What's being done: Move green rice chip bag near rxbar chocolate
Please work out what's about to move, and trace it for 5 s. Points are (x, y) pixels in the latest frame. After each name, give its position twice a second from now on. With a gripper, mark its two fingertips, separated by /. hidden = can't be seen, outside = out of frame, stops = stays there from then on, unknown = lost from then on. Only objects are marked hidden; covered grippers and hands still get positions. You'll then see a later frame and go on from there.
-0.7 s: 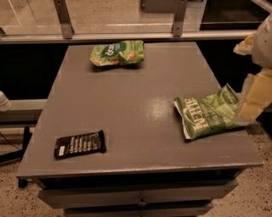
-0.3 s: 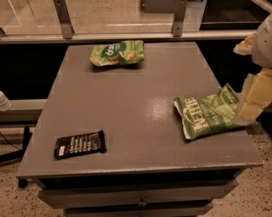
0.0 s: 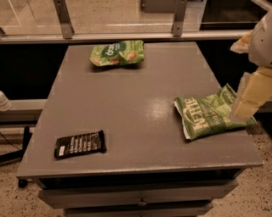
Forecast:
green rice chip bag: (117, 53) (117, 53) (117, 53) (117, 53) (117, 53) (117, 53) (115, 55) (113, 57) (113, 59) (114, 61) (112, 73)
robot gripper with yellow fingers: (235, 119)/(232, 49) (195, 94)/(200, 32) (160, 75)/(171, 23) (142, 65)/(159, 26) (126, 58)/(144, 30) (116, 61)/(131, 39) (112, 61)/(123, 45) (112, 60)/(119, 49) (113, 61)/(118, 52) (115, 62)/(118, 54) (112, 72)/(115, 64)

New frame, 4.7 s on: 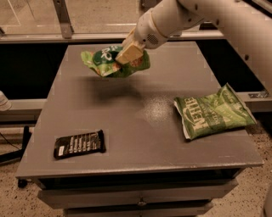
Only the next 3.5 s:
green rice chip bag: (116, 62) (110, 78) (104, 94) (99, 107) (95, 113) (97, 111) (105, 105) (105, 105)
robot gripper with yellow fingers: (116, 62)/(119, 54) (110, 78)/(113, 69) (103, 93)/(107, 84) (96, 106)/(101, 97) (92, 111)/(97, 102) (90, 114)/(100, 97) (87, 113)/(110, 89) (114, 92)/(140, 61)

